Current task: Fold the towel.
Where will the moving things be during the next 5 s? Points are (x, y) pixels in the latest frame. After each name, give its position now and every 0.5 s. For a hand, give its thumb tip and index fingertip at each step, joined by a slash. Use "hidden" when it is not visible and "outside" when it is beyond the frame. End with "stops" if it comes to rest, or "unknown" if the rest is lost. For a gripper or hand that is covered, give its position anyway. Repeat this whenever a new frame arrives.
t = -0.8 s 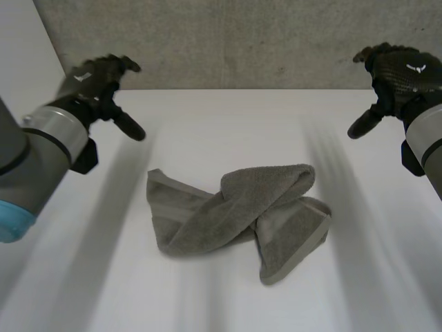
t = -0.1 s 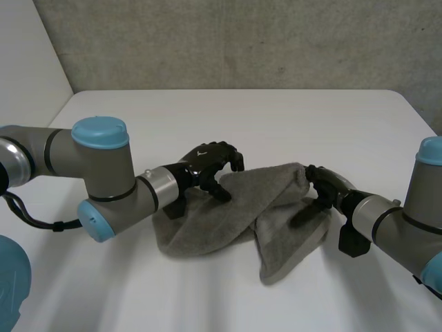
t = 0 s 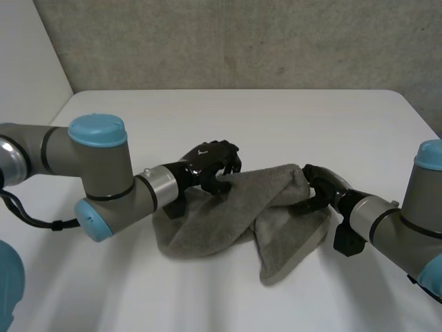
gray towel: (242, 216) (241, 207) (235, 193) (229, 178) (225, 170) (225, 171) (226, 171) (229, 168) (229, 169) (236, 187) (239, 202)
left robot hand: (228, 187)/(237, 171) (202, 167)/(209, 151) (185, 182)/(196, 154) (169, 198)/(182, 157) (155, 207)/(169, 166) (147, 207)/(157, 182) (138, 202)/(145, 191) (128, 177)/(135, 168) (102, 154)/(110, 149) (88, 149)/(97, 149) (116, 200)/(135, 166)
right robot hand: (291, 210)/(305, 174) (305, 184)/(290, 156) (306, 186)/(291, 163) (307, 189)/(293, 169) (311, 191)/(298, 175) (320, 192)/(309, 179) (329, 193)/(320, 181) (338, 190)/(329, 178) (356, 172)/(347, 161) (367, 162)/(356, 152) (349, 175)/(337, 167)

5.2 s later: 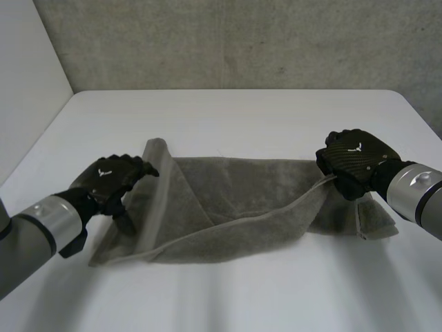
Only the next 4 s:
gray towel: (237, 205) (241, 205) (244, 205) (246, 201) (239, 185) (233, 169) (234, 168) (240, 178) (245, 186)
left robot hand: (131, 232)/(157, 174) (119, 219)/(138, 178) (107, 206)/(119, 181) (98, 194)/(105, 182) (103, 184)/(109, 173) (107, 173)/(113, 164) (113, 166)/(119, 157) (121, 160)/(127, 152) (126, 156)/(133, 147)
right robot hand: (338, 182)/(327, 174) (343, 195)/(331, 184) (349, 208)/(336, 195) (352, 216)/(339, 201) (347, 200)/(335, 188) (342, 185)/(332, 175) (339, 172)/(330, 163) (339, 160)/(329, 150) (338, 150)/(329, 140)

